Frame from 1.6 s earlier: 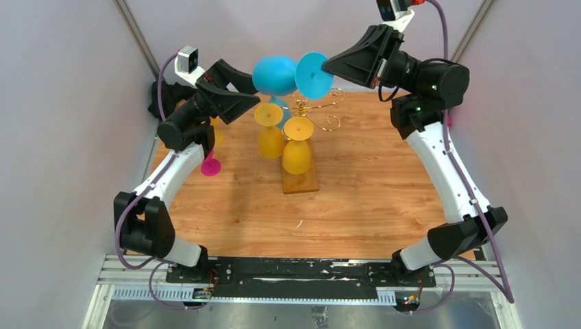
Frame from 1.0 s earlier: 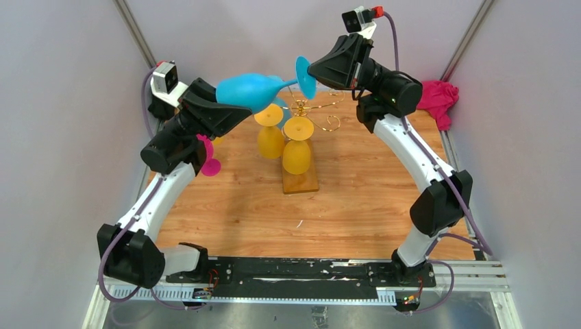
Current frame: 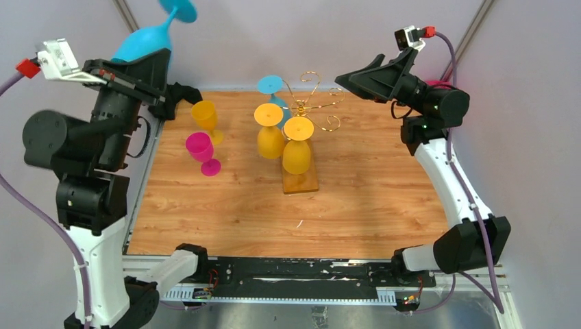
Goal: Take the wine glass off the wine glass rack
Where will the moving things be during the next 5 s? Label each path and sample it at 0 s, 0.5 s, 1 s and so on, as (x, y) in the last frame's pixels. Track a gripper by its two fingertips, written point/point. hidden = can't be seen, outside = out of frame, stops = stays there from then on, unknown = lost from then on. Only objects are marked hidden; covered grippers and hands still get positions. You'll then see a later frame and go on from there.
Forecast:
blue wine glass: (150, 39) (169, 120) (186, 188) (197, 201) (201, 199) stops
robot's left gripper: (169, 47)/(170, 47) (182, 130)/(183, 129) (197, 185)/(198, 185) (205, 198)/(207, 197) (212, 198)/(213, 198) (206, 196)/(214, 194) (197, 174)/(205, 171) (236, 106)/(246, 101) (250, 86)/(261, 80) (254, 88)/(265, 83) (259, 84)/(266, 80)
robot's right gripper: (350, 76)/(336, 77) (350, 90)/(349, 91) (349, 101)/(348, 102) (346, 109)/(346, 111) (345, 109)/(346, 112) (345, 110)/(346, 113) (345, 110)/(345, 113) (344, 109)/(345, 113) (341, 105)/(343, 111) stops

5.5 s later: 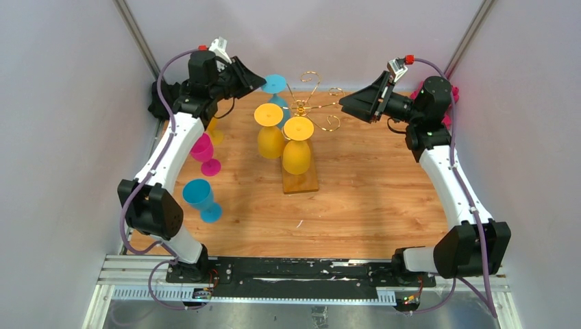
blue wine glass: (276, 102) (279, 101) (271, 99) (276, 98) (277, 93) (279, 92) (284, 91) (280, 94) (266, 99) (256, 83) (264, 59)
robot's left gripper: (261, 82)/(265, 80) (264, 83)/(267, 81) (264, 81)/(265, 80) (265, 82)/(265, 81) (264, 76)/(264, 75) (266, 73)/(266, 72) (274, 71)/(274, 70) (274, 81)/(274, 80) (254, 86)/(255, 85) (240, 54)/(241, 53) (253, 38)/(253, 37)

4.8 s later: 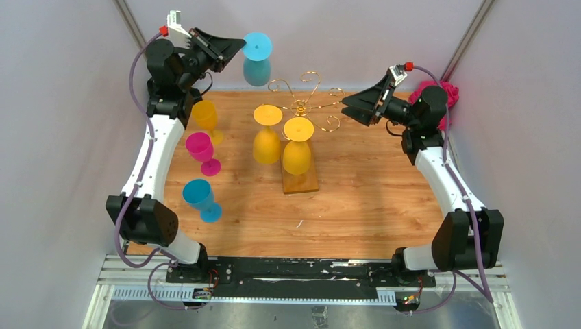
blue wine glass: (257, 60) (280, 56) (303, 52) (323, 49) (329, 50) (360, 52) (393, 66) (414, 92) (417, 126) (416, 131) (414, 136)
robot's left gripper: (244, 41)/(244, 40) (264, 19)/(263, 18) (285, 24)/(284, 23) (287, 30)/(286, 29) (285, 31)/(284, 31) (284, 34)/(275, 30) (250, 26)/(250, 26) (242, 91)/(242, 91) (237, 104)/(238, 104) stops
robot's right gripper: (343, 99)/(342, 109) (363, 79)/(362, 86) (376, 56)/(363, 62) (358, 51)/(342, 55) (340, 45)/(339, 46) (359, 53)/(359, 53) (397, 23)/(397, 23) (403, 104)/(403, 104) (408, 121)/(409, 121) (404, 131)/(404, 131) (400, 134)/(405, 136)

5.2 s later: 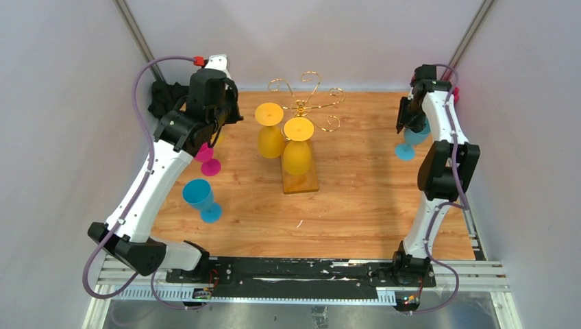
yellow wine glass: (270, 132) (270, 132) (270, 132) (270, 132) (266, 130) (262, 123) (261, 122) (267, 126) (258, 122) (265, 117) (271, 119)
robot's left gripper: (236, 107)/(237, 107) (239, 107)/(248, 106) (247, 115)/(259, 111) (256, 119)/(265, 116) (260, 116)/(265, 114) (261, 119)/(262, 118) (262, 116)/(263, 115) (262, 117)/(262, 116) (252, 114)/(252, 113) (261, 106)/(262, 105) (267, 108)/(267, 107)
robot's right gripper: (400, 132)/(408, 134) (416, 116)/(428, 119) (423, 105)/(439, 110) (422, 105)/(436, 108) (420, 105)/(433, 108) (417, 105)/(429, 108) (412, 105)/(423, 108) (408, 105)/(418, 108) stops

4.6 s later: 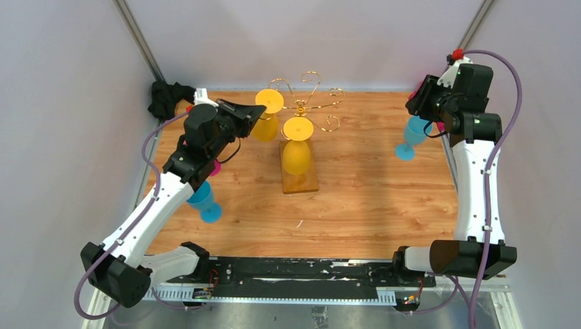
yellow wine glass: (266, 116) (272, 119) (276, 107) (280, 83) (295, 72) (310, 79) (325, 87) (338, 90) (350, 92) (372, 84) (414, 46)
robot's left gripper: (263, 107)/(263, 106) (268, 110)/(268, 109) (263, 121)/(263, 120) (222, 102)/(222, 101) (287, 76)/(287, 77) (282, 106)/(281, 107) (286, 111)/(285, 112) (295, 111)/(294, 112) (300, 95)/(297, 97) (292, 89)/(284, 95) (284, 67)/(284, 67)
robot's right gripper: (407, 104)/(417, 106) (406, 104)/(416, 106) (406, 103)/(416, 105) (402, 102)/(413, 105) (381, 90)/(389, 89) (382, 82)/(381, 74) (383, 85)/(376, 73) (365, 90)/(354, 77) (357, 111)/(357, 111) (367, 123)/(367, 123) (390, 53)/(390, 53)

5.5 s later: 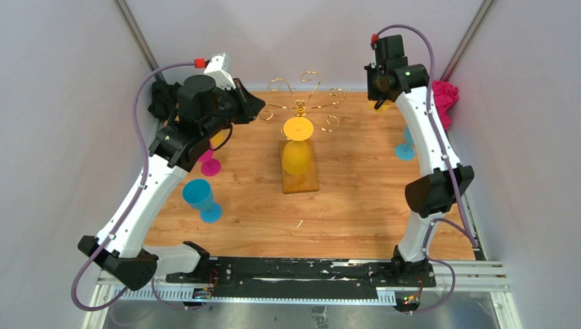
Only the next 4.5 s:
yellow wine glass: (389, 95) (376, 119) (370, 132) stops
robot's left gripper: (263, 101)/(264, 101) (258, 104)/(259, 104) (258, 106)/(259, 106) (258, 108)/(260, 108) (255, 108)/(261, 107) (274, 117)/(282, 117) (282, 120)/(286, 120) (284, 124)/(288, 124) stops
robot's right gripper: (375, 96)/(375, 96) (364, 124)/(364, 124) (360, 133)/(360, 133) (357, 138)/(362, 138) (361, 121)/(371, 120) (371, 105)/(377, 105) (322, 126)/(327, 126) (310, 134)/(314, 134) (308, 136)/(313, 137) (305, 133)/(309, 134)

